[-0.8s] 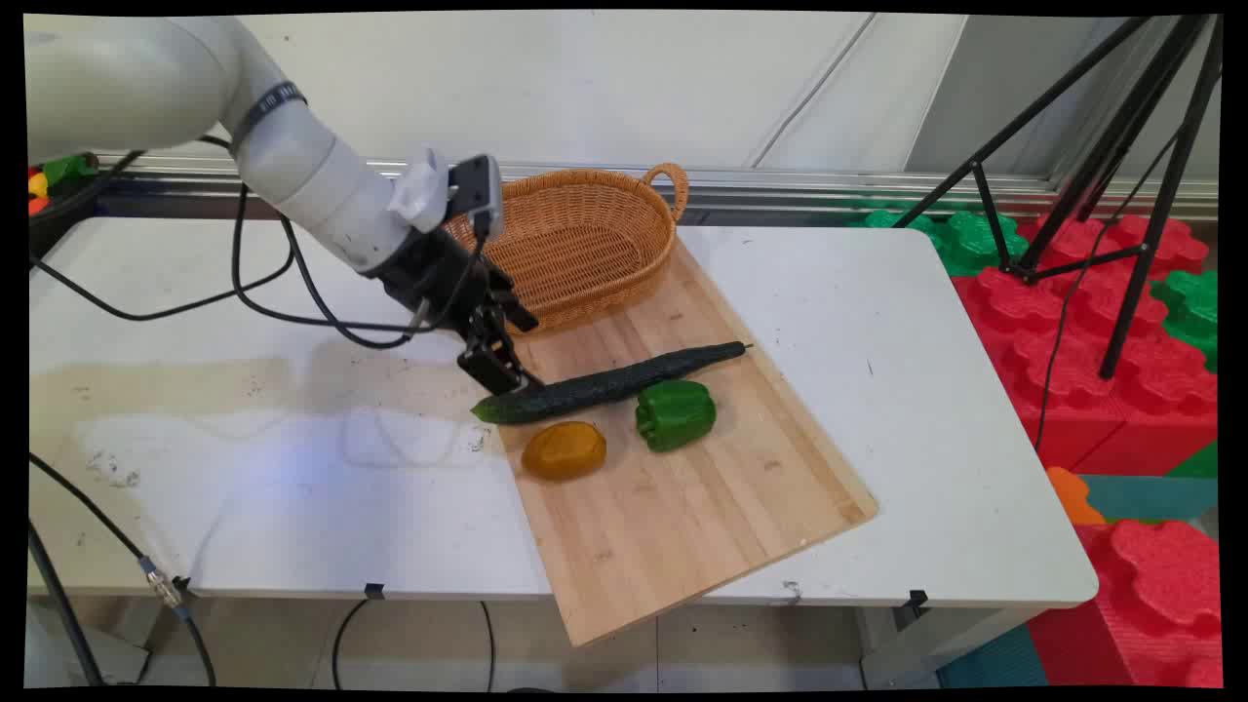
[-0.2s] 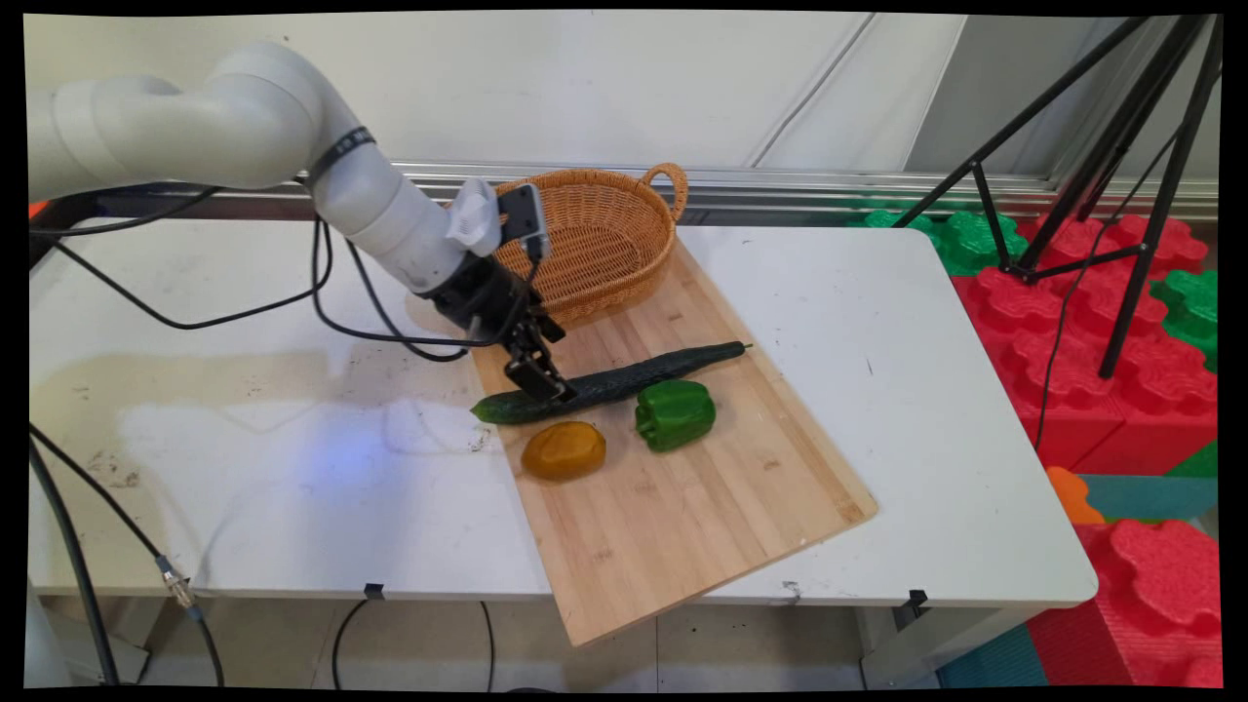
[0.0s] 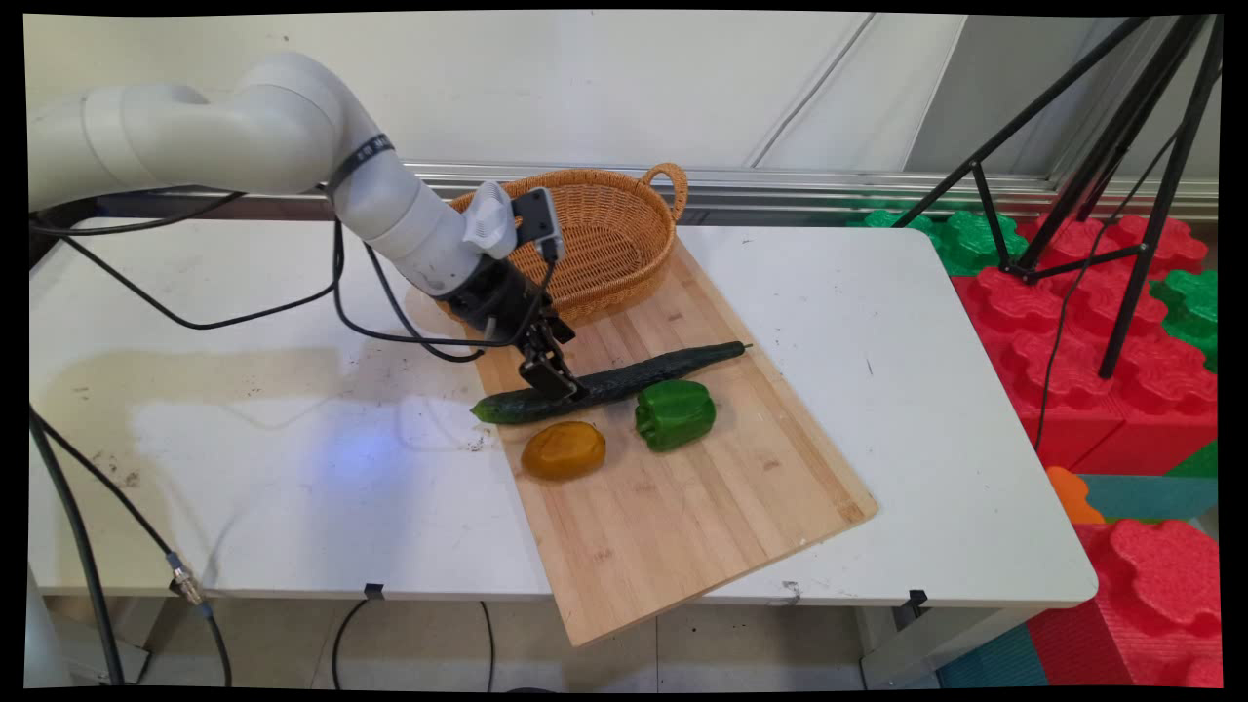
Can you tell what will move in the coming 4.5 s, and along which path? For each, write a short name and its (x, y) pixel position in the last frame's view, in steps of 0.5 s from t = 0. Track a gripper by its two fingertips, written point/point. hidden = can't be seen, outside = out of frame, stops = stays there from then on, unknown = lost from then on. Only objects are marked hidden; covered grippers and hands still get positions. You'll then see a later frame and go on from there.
long dark green cucumber: (606, 386) (603, 381) (603, 378) (600, 364) (591, 332) (568, 267) (542, 191) (544, 169) (559, 185) (562, 222)
black robot gripper: (577, 394)/(569, 337) (597, 391)/(593, 353) (608, 386)/(606, 365) (605, 373)/(603, 350) (593, 341)/(592, 318) (565, 276)/(566, 253) (536, 199)/(538, 176) (535, 178)/(538, 156) (552, 193)/(555, 172) (564, 225)/(559, 201)

